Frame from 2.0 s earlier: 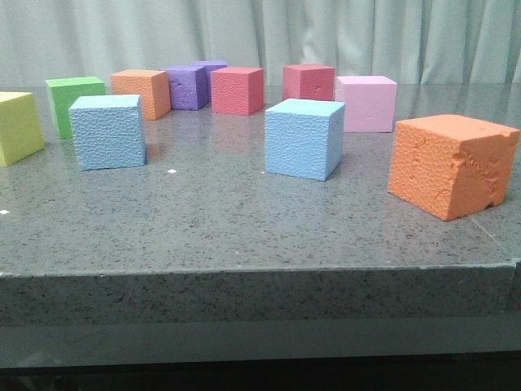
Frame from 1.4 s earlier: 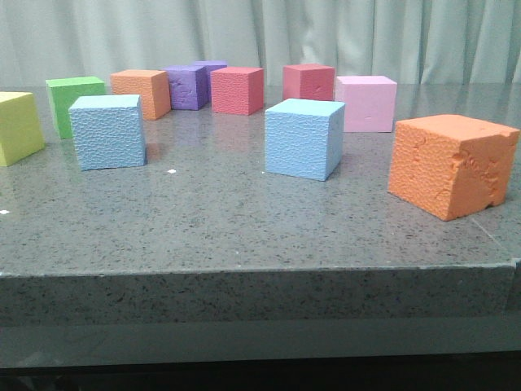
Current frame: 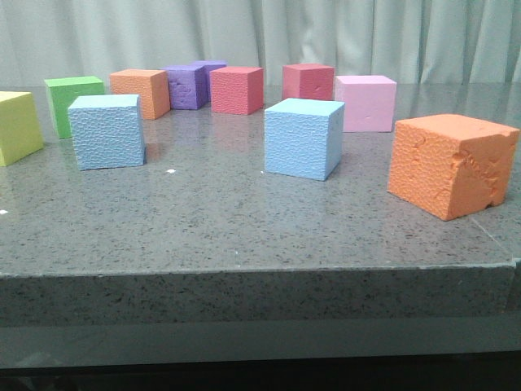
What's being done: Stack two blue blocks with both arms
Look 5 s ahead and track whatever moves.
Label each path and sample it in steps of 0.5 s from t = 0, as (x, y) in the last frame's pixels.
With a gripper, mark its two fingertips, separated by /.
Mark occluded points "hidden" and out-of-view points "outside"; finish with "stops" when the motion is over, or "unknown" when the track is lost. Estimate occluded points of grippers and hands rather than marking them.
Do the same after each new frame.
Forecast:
light blue foam block: (304, 138) (304, 138) (304, 138) (304, 138) (304, 138) (304, 138) (304, 138) (304, 138) (291, 91) (204, 119) (212, 169)
robot's right gripper: outside outside outside outside outside outside (295, 67)/(332, 60) (276, 101)/(310, 93) (271, 58)/(299, 58) (169, 65)/(204, 62) (177, 125)/(210, 114)

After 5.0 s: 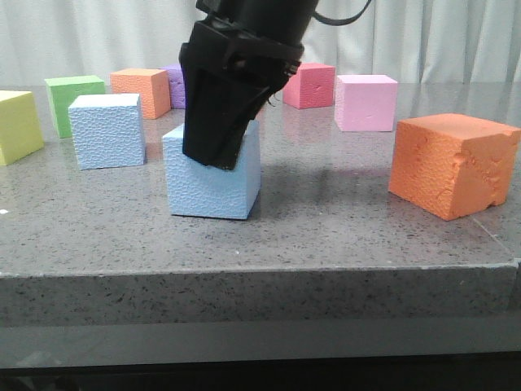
light blue foam block: (108, 131) (108, 131) (108, 131) (108, 131) (108, 131) (108, 131) (108, 131) (108, 131) (118, 107) (130, 76) (144, 54)
robot's left gripper: outside outside outside outside outside outside outside (89, 51)/(154, 40) (96, 79)/(160, 71) (101, 67)/(144, 62) outside
robot's right gripper: (177, 124)/(209, 114) (164, 77)/(209, 68) outside outside outside outside outside outside outside stops

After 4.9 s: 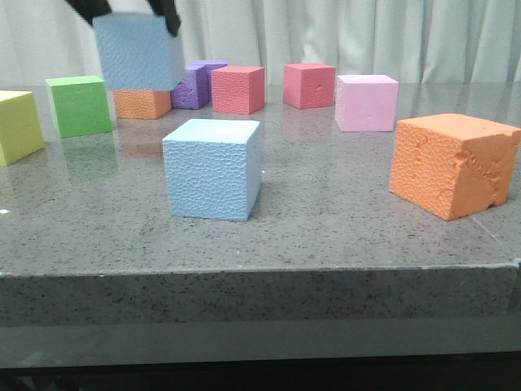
light blue foam block: (139, 51) (166, 68) (193, 84) (197, 88) stops
robot's left gripper: outside outside (188, 14)/(237, 3) (188, 14)/(239, 1) outside outside outside outside outside outside outside

